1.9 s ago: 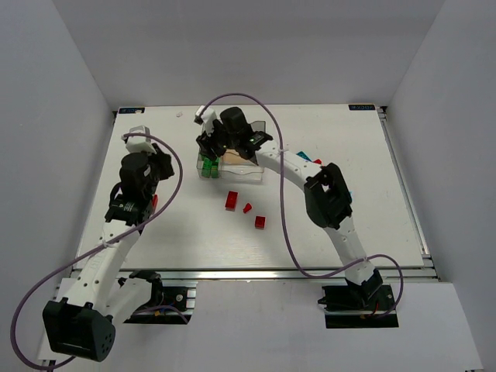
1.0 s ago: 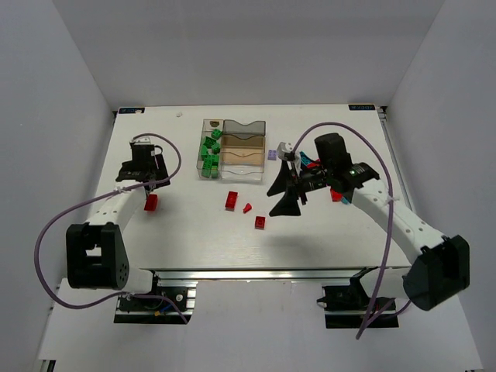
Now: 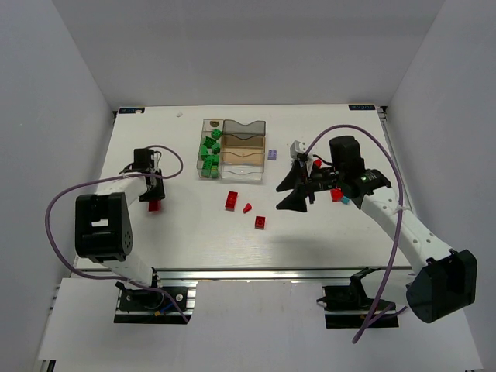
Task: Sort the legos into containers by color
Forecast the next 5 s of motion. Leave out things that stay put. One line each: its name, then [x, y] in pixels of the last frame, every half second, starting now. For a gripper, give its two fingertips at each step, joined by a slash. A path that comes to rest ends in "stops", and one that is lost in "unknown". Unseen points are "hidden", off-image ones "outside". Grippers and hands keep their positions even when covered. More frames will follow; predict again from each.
red rectangular brick: [154, 203] [184, 167] hidden hidden [249, 168] stops
red oblong brick: [315, 164] [315, 164] hidden hidden hidden hidden [310, 167] [310, 168] [306, 169] [278, 164] [240, 157]
robot's left gripper: [151, 199]/[160, 198] [203, 157]/[210, 158] [235, 151]/[240, 157] [239, 150]/[246, 158] [232, 147]/[232, 147] [196, 155]/[213, 162] stops
robot's right gripper: [275, 205]/[276, 190] [285, 177]/[285, 177] [293, 171]/[293, 171] [293, 174]/[303, 164] [298, 190]/[304, 166] [310, 176]/[305, 155] [317, 171]/[312, 151] [317, 171]/[313, 155] [316, 174]/[314, 169] [282, 165]/[281, 158] [243, 159]/[244, 153]

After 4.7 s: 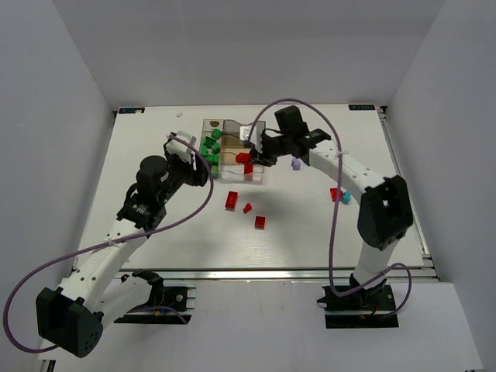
red oblong brick: [243, 158] [236, 156] [232, 164] [230, 167] [230, 167] [230, 167] hidden hidden [229, 167] stops
red rectangular brick: [231, 201] [231, 201] [231, 201] hidden hidden [243, 198] hidden hidden [242, 169] stops
robot's left gripper: [195, 155]/[212, 162] [204, 158]/[219, 166] [224, 171]/[231, 175] [231, 200]/[243, 205] [222, 198]/[237, 204] [234, 199]/[241, 203] [246, 161]/[251, 167] [237, 157]/[246, 169] [239, 156]/[239, 156] [222, 169]/[236, 177] [219, 163]/[234, 173]
robot's right gripper: [250, 162]/[250, 155] [241, 160]/[243, 153] [256, 163]/[269, 144] [278, 169]/[289, 155] [284, 184]/[296, 168] [285, 185]/[295, 170] [288, 185]/[298, 171] [290, 184]/[301, 168] [290, 188]/[303, 167] [304, 176]/[322, 165] [321, 190]/[339, 181]

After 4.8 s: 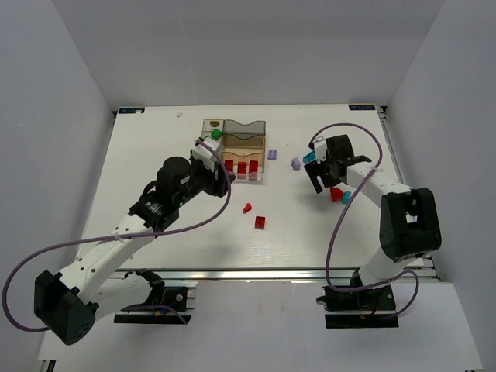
red rounded brick: [336, 195] [336, 195] [335, 195] [319, 191] [280, 169] [249, 161] [248, 165] stops
robot's left gripper: [220, 166]/[235, 176] [219, 164]/[234, 174] [220, 166]/[235, 175] [219, 165]/[235, 175] [211, 163]/[227, 171] [209, 163]/[226, 171] [208, 163]/[225, 171] [204, 160]/[221, 167] stops
robot's right gripper: [316, 188]/[335, 178] [325, 194]/[342, 184] [331, 193]/[339, 189] [317, 197]/[323, 193] [256, 160]/[259, 151] [247, 159]/[251, 150] [246, 164]/[251, 153] [277, 241]/[262, 222] [267, 236]/[252, 219] [265, 230]/[253, 218] [264, 228]/[256, 220]

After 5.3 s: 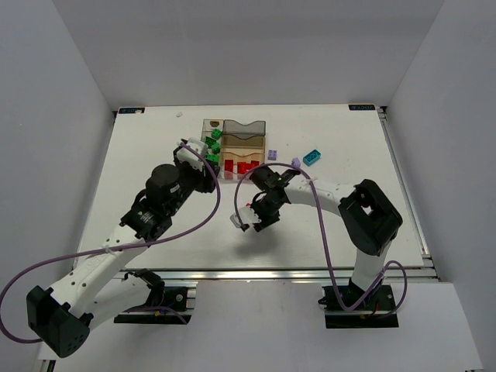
robot's left gripper: [202, 160]/[219, 166] [195, 157]/[212, 163] [197, 158]/[215, 164] [211, 163]/[224, 170] [237, 180]/[245, 188] [240, 199]/[252, 208] [241, 198]/[251, 204] [245, 202]/[249, 204] [242, 203]/[251, 209] [245, 205]/[248, 207] [246, 163]/[249, 164]
robot's right gripper: [262, 226]/[255, 218] [252, 179]/[252, 169] [251, 162]/[253, 153] [250, 168]/[254, 153] [284, 160]/[291, 152] [288, 191]/[297, 176] stops

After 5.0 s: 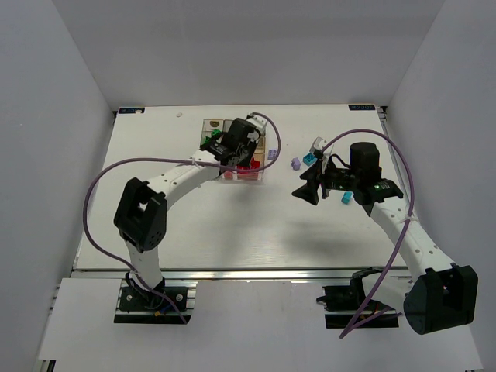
small purple brick: [295, 164] [295, 164] [295, 164] [295, 164] hidden hidden hidden hidden [257, 151] stops
robot's left gripper: [244, 157]/[247, 159] [226, 157]/[239, 162] [234, 160]/[234, 160] [212, 153]/[227, 159] [211, 151]/[227, 157] [210, 151]/[226, 157] [208, 151]/[224, 157] stops
robot's right gripper: [292, 192]/[299, 177] [293, 191]/[302, 175] [302, 179]/[314, 170] [298, 168]/[312, 161] [292, 166]/[305, 161] [294, 165]/[299, 163] [257, 139]/[261, 134] [251, 149]/[258, 141] [264, 140]/[273, 135] [271, 144]/[283, 141] [266, 150]/[279, 148]

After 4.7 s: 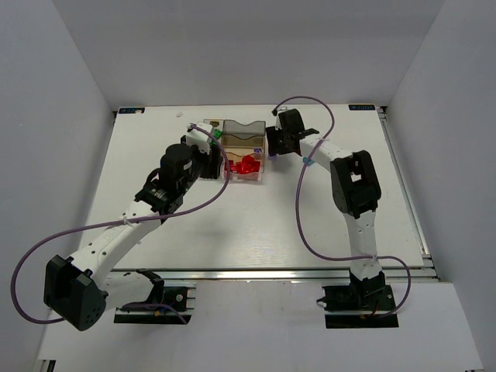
flat purple square plate: [272, 155] [272, 155] hidden hidden hidden hidden [254, 152] stops
small teal brick: hidden hidden hidden [346, 197] hidden hidden [346, 197] [346, 197] [346, 197] [344, 196] [319, 174]
robot's left gripper: [206, 151]/[222, 157] [206, 151]/[222, 157] [206, 151]/[222, 157] [205, 151]/[222, 156] [205, 151]/[221, 156] [205, 151]/[221, 156] [220, 157]/[225, 159] [221, 157]/[231, 162] stops
robot's right gripper: [270, 152]/[282, 149] [266, 152]/[278, 151] [272, 153]/[279, 153] [277, 144]/[284, 141] [253, 140]/[260, 137] [252, 145]/[264, 140] [292, 146]/[307, 137] [338, 181]/[361, 176] [337, 191]/[358, 193] [336, 197]/[351, 199] [328, 184]/[333, 184]

